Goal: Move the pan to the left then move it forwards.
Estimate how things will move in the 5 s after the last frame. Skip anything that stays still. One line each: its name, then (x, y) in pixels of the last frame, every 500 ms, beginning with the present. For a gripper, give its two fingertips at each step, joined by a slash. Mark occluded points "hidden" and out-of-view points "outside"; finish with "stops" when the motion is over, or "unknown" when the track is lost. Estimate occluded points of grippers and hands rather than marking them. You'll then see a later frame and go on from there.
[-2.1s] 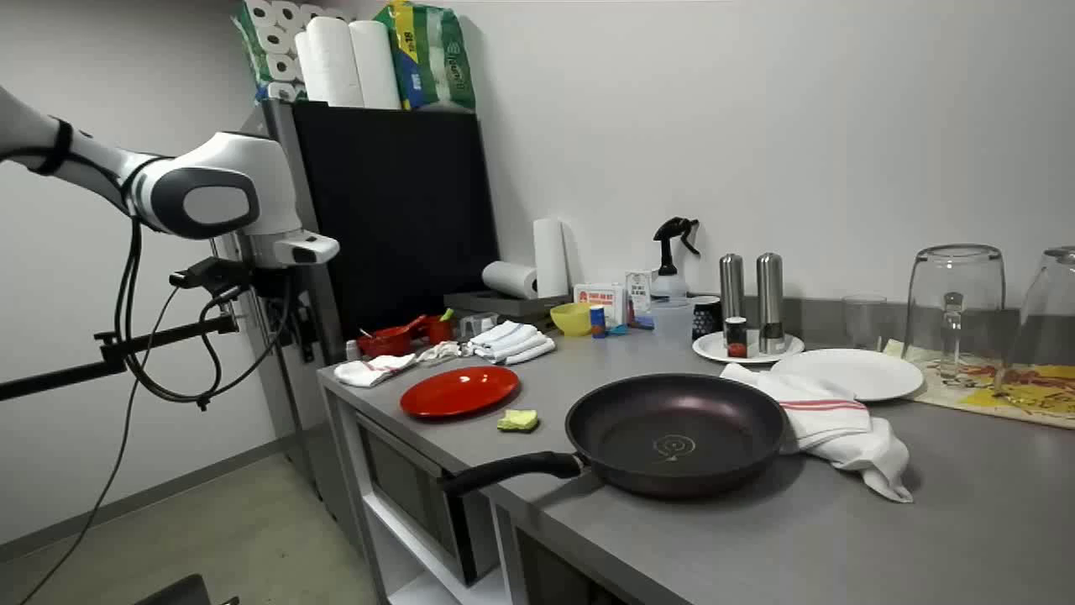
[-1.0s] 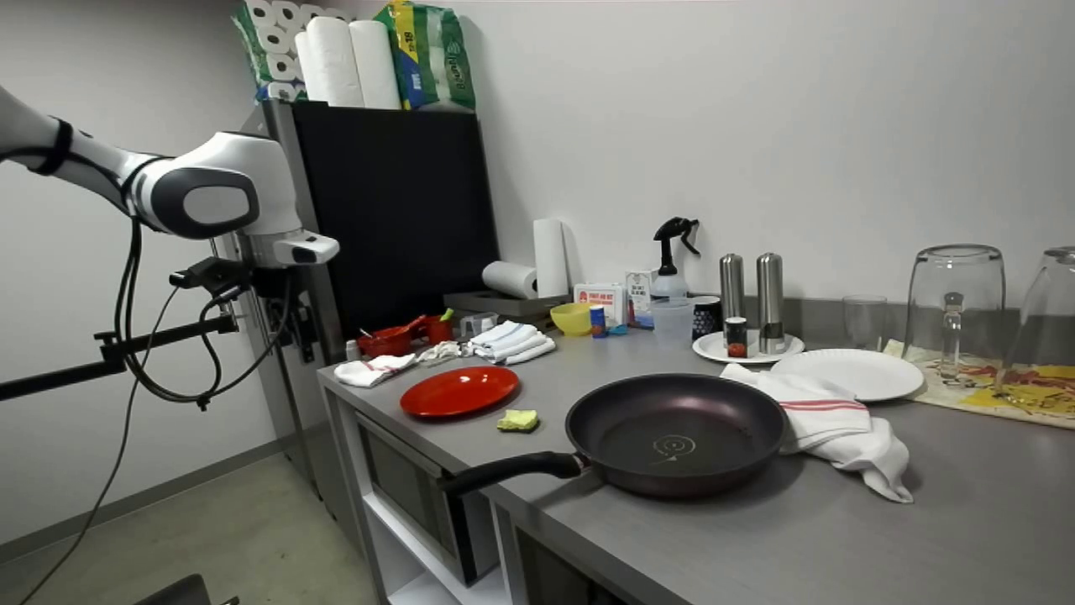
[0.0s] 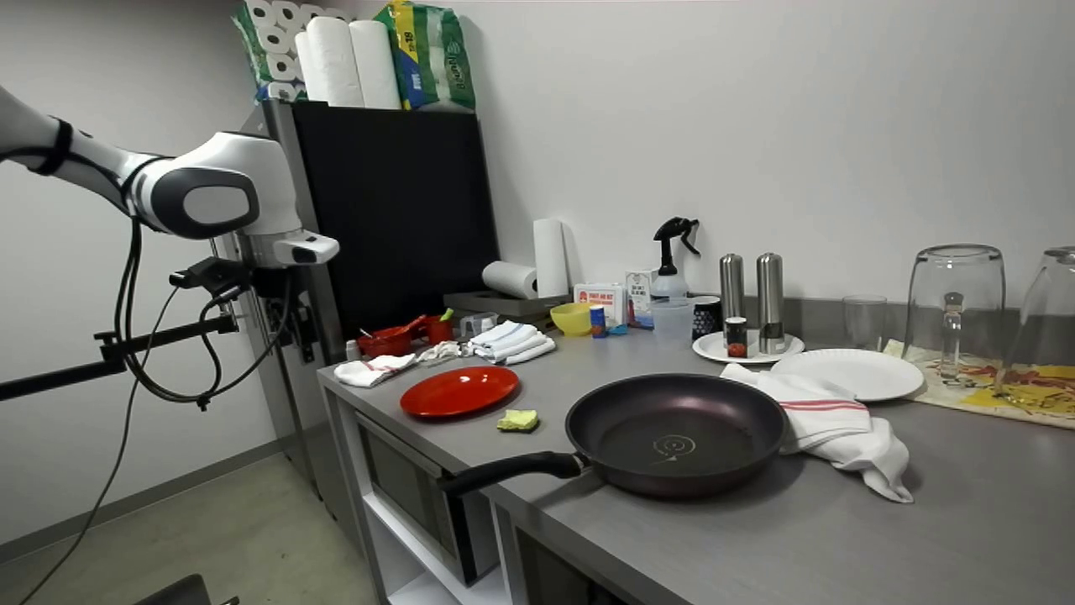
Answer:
gripper: (310, 363)/(289, 346) (310, 363)/(290, 346) (327, 369)/(307, 353) (358, 376)/(344, 357) (386, 386)/(378, 368) (401, 393)/(397, 376) (399, 399)/(403, 372) (398, 416)/(402, 385) (398, 424)/(393, 396) (402, 433)/(397, 405) (409, 449)/(403, 419)

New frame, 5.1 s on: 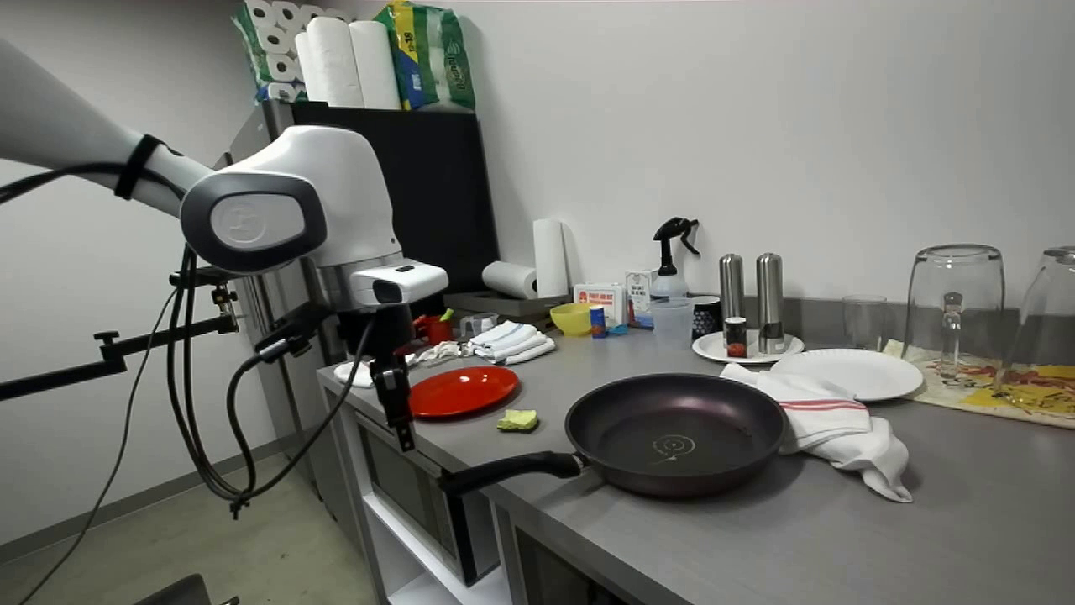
gripper: (412, 452)/(405, 421) (410, 457)/(404, 425) (409, 462)/(405, 429) (409, 462)/(405, 429) (429, 464)/(425, 431) (485, 460)/(478, 427) (519, 455)/(511, 421) (503, 472)/(496, 438) (496, 477)/(481, 445) (495, 481)/(476, 450) (498, 490)/(479, 459)

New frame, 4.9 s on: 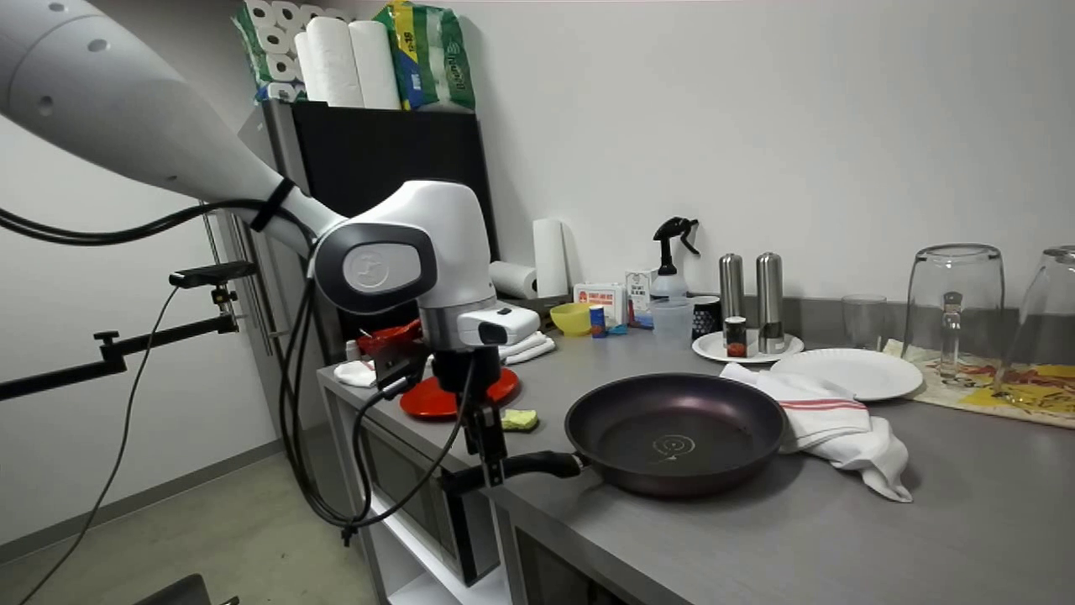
black frying pan: (658, 439) (659, 439) (661, 439) (659, 437) (645, 429) (620, 416) (603, 408) (587, 403) (572, 399) (557, 395) (566, 394)
yellow-green sponge: (517, 420) (517, 420) (517, 420) (517, 420) (517, 420) (517, 420) (516, 420) (508, 421) (497, 422) (485, 423) (484, 423)
gripper: (497, 488)/(478, 456) (497, 493)/(483, 471) (496, 489)/(489, 478) (495, 488)/(489, 478) (489, 476)/(482, 467) (480, 462)/(472, 454) (472, 455)/(464, 449) (457, 445)/(449, 439) (439, 438)/(431, 433) stops

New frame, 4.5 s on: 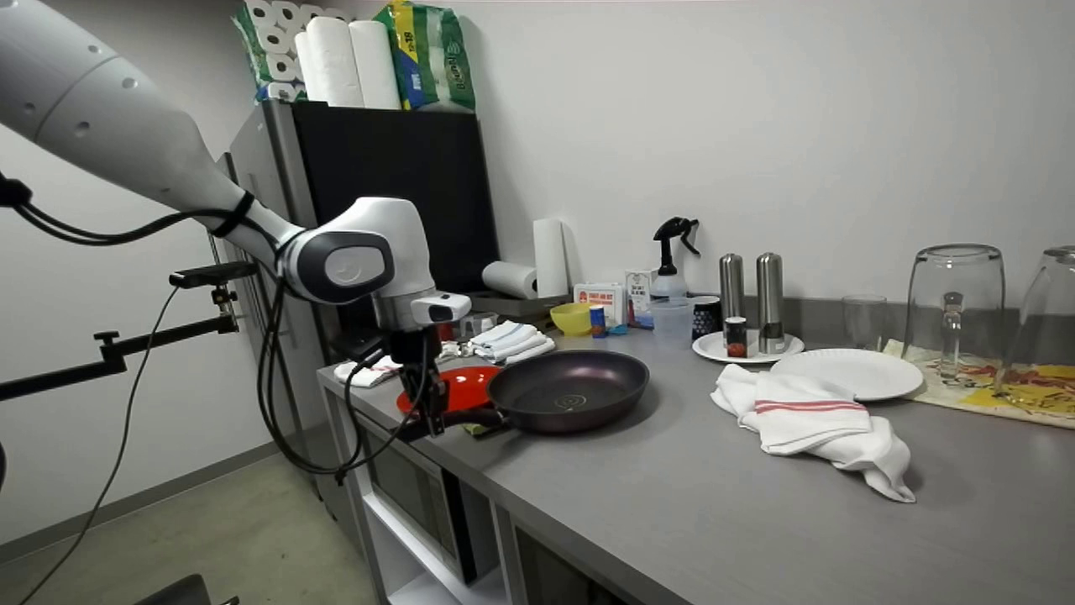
black frying pan: (556, 395) (566, 394) (577, 394) (587, 393) (598, 396) (618, 404) (631, 412) (639, 420) (635, 429) (624, 433) (607, 436)
gripper: (439, 436)/(431, 431) (445, 432)/(437, 427) (458, 437)/(450, 432) (469, 436)/(461, 431) (473, 436)/(465, 430) (486, 445)/(478, 439) (496, 456)/(489, 448) (489, 461)/(484, 453) (472, 469)/(469, 459) (459, 473)/(455, 463) (447, 482)/(442, 472)

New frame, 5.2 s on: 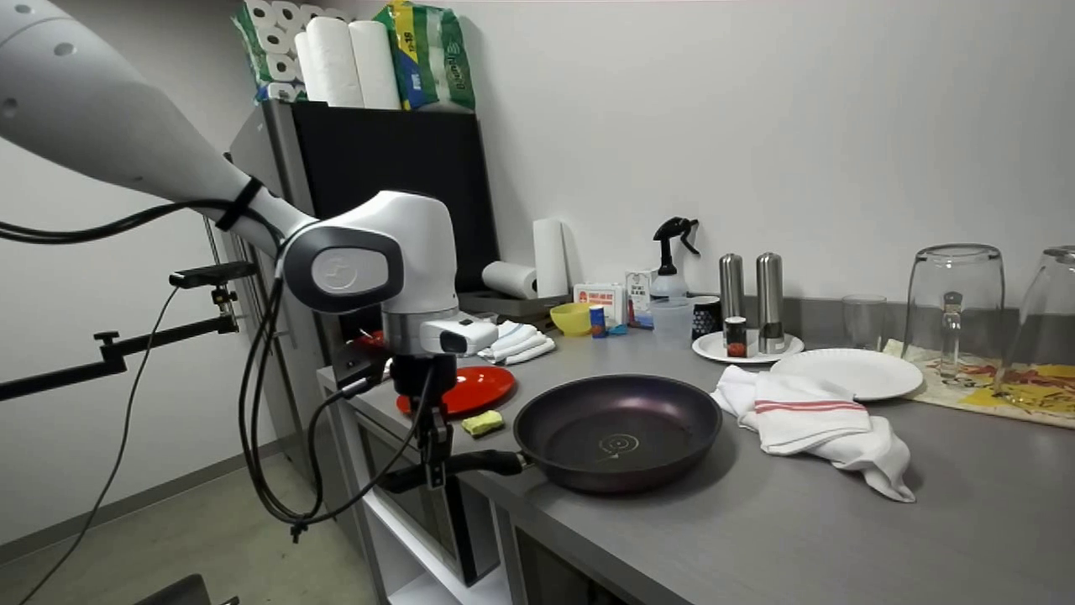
black frying pan: (600, 437) (585, 439) (571, 442) stops
gripper: (438, 489)/(433, 479) (419, 501)/(413, 491) (410, 508)/(403, 498) (412, 509)/(403, 500) (416, 510)/(400, 496) (427, 488)/(397, 465) (416, 418)/(387, 400) (409, 411)/(394, 388) (397, 416)/(395, 390) (404, 420)/(406, 393) (414, 420)/(411, 395)

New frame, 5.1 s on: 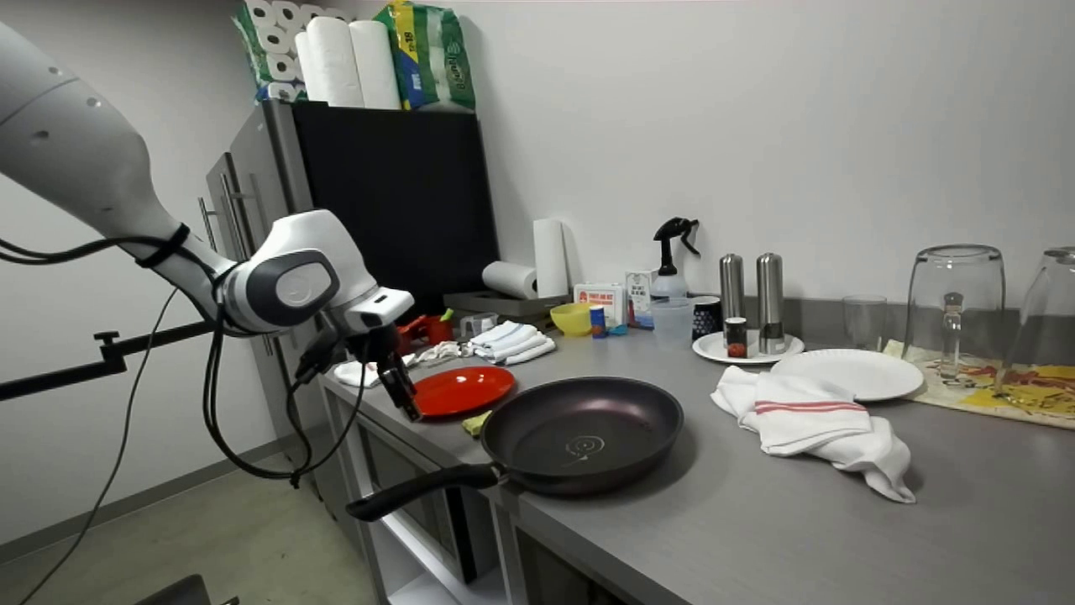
gripper: (418, 418)/(413, 396) (433, 419)/(422, 399) (436, 411)/(421, 394) (436, 409)/(419, 393) (436, 411)/(418, 394) (437, 412)/(419, 395) (430, 410)/(412, 392) (423, 409)/(406, 392) (423, 410)/(406, 393) (428, 405)/(411, 388) (448, 403)/(432, 388)

